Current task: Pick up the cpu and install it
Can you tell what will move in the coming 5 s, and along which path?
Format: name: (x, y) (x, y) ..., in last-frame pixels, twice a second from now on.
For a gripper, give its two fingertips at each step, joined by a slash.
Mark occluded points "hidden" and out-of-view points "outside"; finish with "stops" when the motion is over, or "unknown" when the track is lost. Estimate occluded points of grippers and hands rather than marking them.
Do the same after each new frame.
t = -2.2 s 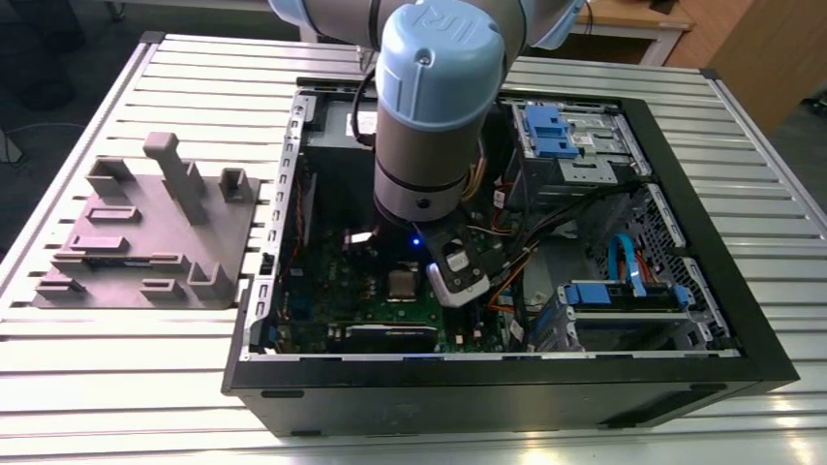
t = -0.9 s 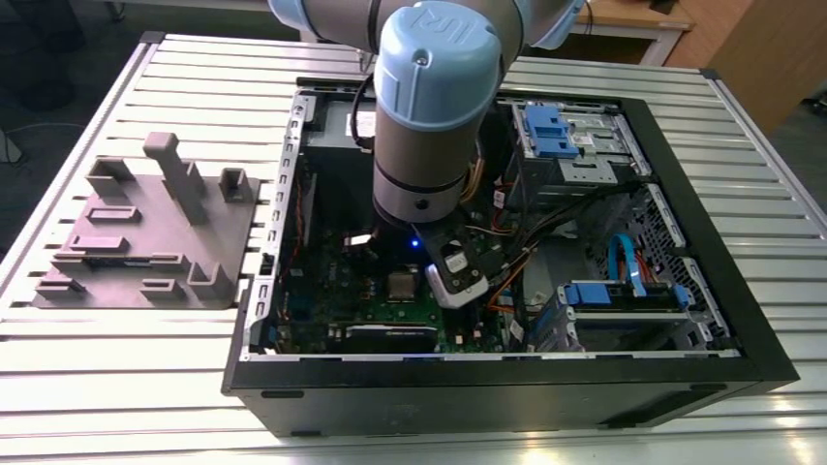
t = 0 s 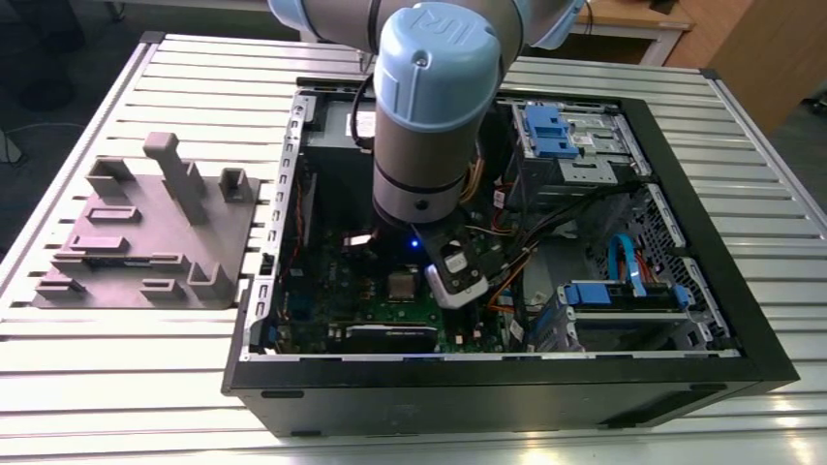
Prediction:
gripper: (420, 294)/(389, 294) (423, 293)/(387, 294) (423, 291)/(387, 291) (423, 288)/(386, 288) (420, 284)/(389, 284) (411, 281)/(398, 281) (405, 281)/(404, 281) stops

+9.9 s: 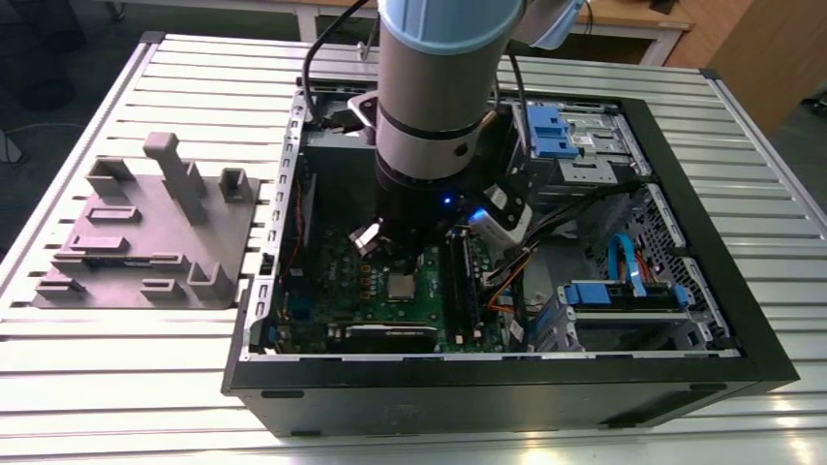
gripper: (409, 271)/(409, 271) (416, 259)/(416, 260) (423, 247)/(423, 247) (421, 248)/(421, 248) (419, 249)/(419, 250) (426, 244)/(426, 244) (434, 235)/(434, 235) (434, 233)/(434, 233) (435, 234)/(435, 234) (437, 230)/(437, 230) (439, 227)/(438, 227)

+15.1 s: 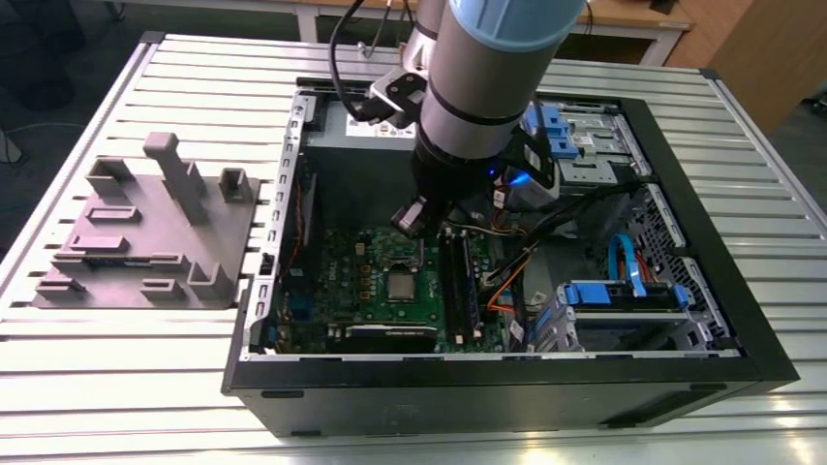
metal CPU socket load plate: (402, 252) (402, 254) (402, 256) (402, 258) (401, 280) (401, 288) stops

